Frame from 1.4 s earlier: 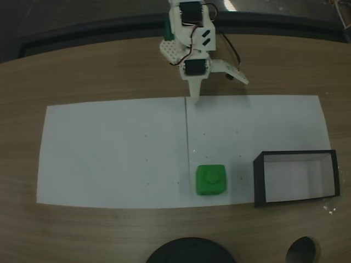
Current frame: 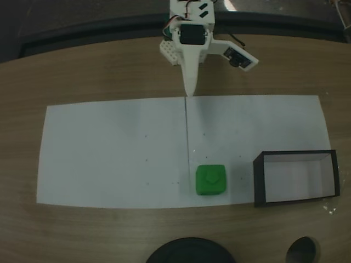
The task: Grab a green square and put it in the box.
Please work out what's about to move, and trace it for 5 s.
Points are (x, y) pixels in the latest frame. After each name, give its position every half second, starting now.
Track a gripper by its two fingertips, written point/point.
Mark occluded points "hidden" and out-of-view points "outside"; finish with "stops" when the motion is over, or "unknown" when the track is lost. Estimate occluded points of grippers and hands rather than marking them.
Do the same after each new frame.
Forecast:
green block: (211, 180) (211, 180) (211, 181) (211, 182) (226, 184) (244, 185) (261, 184) (277, 182) (284, 182) stops
white robot gripper: (190, 96)/(190, 94) (216, 152)/(205, 129) (220, 178)/(210, 150) (218, 195)/(212, 167) (233, 197)/(225, 172) (253, 194)/(241, 172) (272, 187)/(258, 166) (291, 180)/(274, 160) outside outside outside

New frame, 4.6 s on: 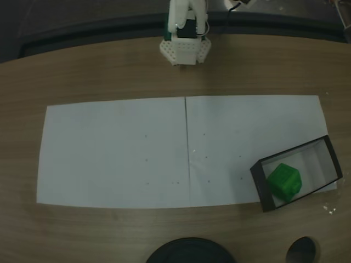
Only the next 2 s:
white robot gripper: outside outside (176, 108)/(177, 104) (184, 106)/(184, 103) (192, 104)/(192, 101)

